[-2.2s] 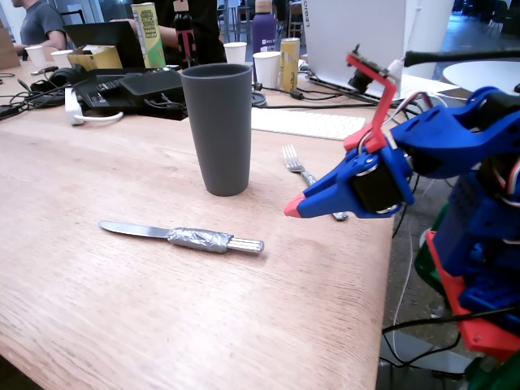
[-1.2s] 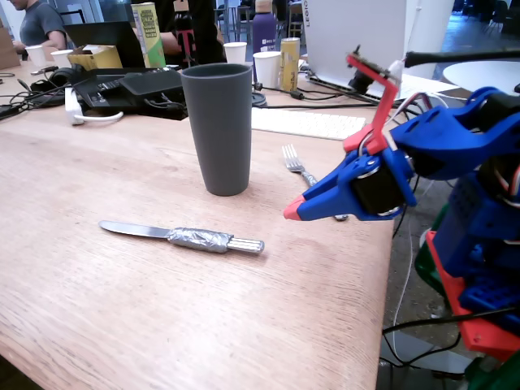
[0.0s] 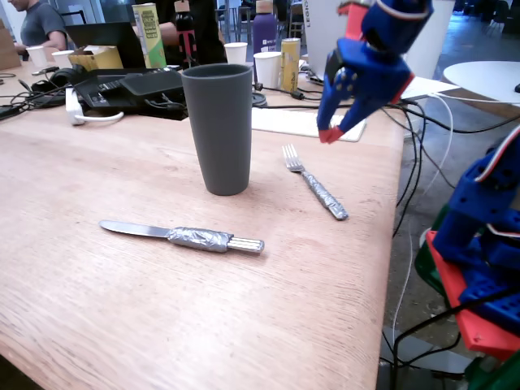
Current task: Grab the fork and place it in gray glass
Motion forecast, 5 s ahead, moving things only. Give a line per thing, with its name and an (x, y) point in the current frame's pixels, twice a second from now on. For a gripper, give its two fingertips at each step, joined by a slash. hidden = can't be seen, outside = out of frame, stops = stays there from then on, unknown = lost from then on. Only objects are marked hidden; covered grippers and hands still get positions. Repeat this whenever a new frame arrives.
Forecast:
fork with taped handle: (314, 184) (314, 184) (314, 184) (314, 184) (314, 184) (312, 185) (309, 169) (309, 101) (280, 19) (183, 14) (192, 68)
gripper: (316, 140)/(316, 140) (306, 140)/(306, 140) (312, 139)/(312, 139) (315, 157)/(315, 157) (318, 164)/(349, 162) (309, 190)/(340, 185) (309, 190)/(314, 189) (301, 90)/(306, 91) outside outside (178, 54)/(183, 53)

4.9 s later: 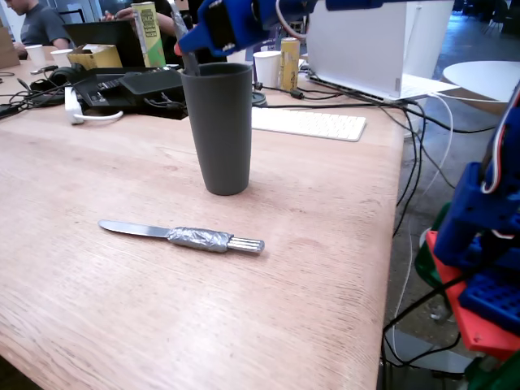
fork with taped handle: (187, 58) (213, 108) stops
gripper: (179, 53)/(184, 53) (188, 78)/(207, 73) (242, 52)/(259, 48) (261, 161)/(270, 148) (292, 213)/(292, 212) stops

